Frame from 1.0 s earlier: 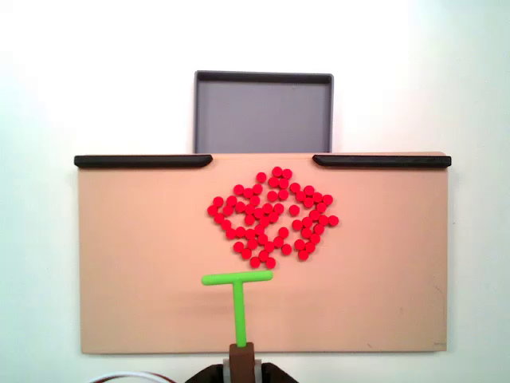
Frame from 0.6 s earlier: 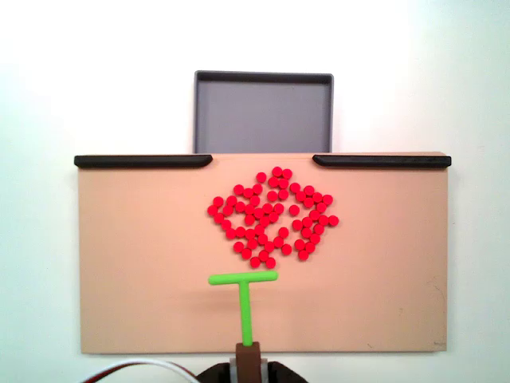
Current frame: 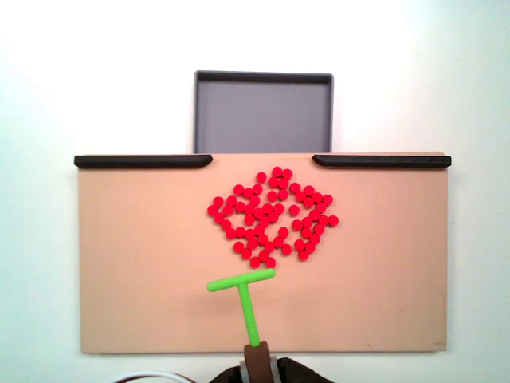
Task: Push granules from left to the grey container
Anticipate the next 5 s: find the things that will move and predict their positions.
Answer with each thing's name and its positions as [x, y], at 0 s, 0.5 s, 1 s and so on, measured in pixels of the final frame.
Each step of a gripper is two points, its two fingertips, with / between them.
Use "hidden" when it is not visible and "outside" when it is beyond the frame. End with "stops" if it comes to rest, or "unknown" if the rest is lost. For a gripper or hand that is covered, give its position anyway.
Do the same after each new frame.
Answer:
green T-shaped pusher: [249, 318] [262, 317] [265, 317] [246, 316] [247, 323] [212, 297] [162, 255] [161, 237] [157, 227] [157, 226] [167, 226]
black robot gripper: [240, 367]/[278, 359] [250, 365]/[289, 361] [250, 365]/[289, 362] [220, 360]/[259, 367] [207, 357]/[235, 376] [165, 319]/[186, 343] [112, 264]/[124, 291] [113, 234]/[120, 263] [110, 218]/[114, 247] [112, 216]/[115, 245] [123, 217]/[126, 244]

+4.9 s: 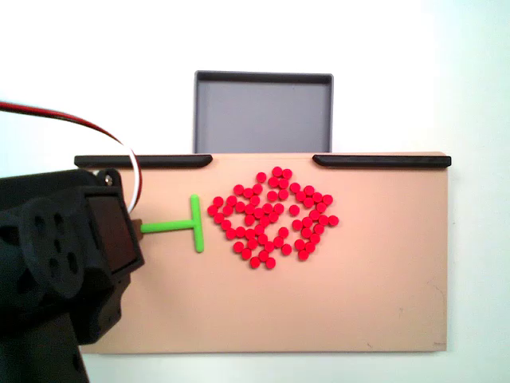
green T-shaped pusher: [165, 227] [174, 224] [180, 222] [183, 219] [188, 216] [191, 213] [197, 210] [197, 208] [182, 214] [201, 253] [219, 292]
black robot gripper: [120, 217]/[124, 245] [130, 215]/[134, 242] [137, 213]/[141, 240] [140, 212]/[145, 238] [146, 210]/[151, 236] [150, 209]/[155, 234] [157, 207]/[163, 233] [157, 206]/[164, 232] [140, 216]/[150, 240] [172, 277]/[196, 288] [204, 339]/[243, 337]

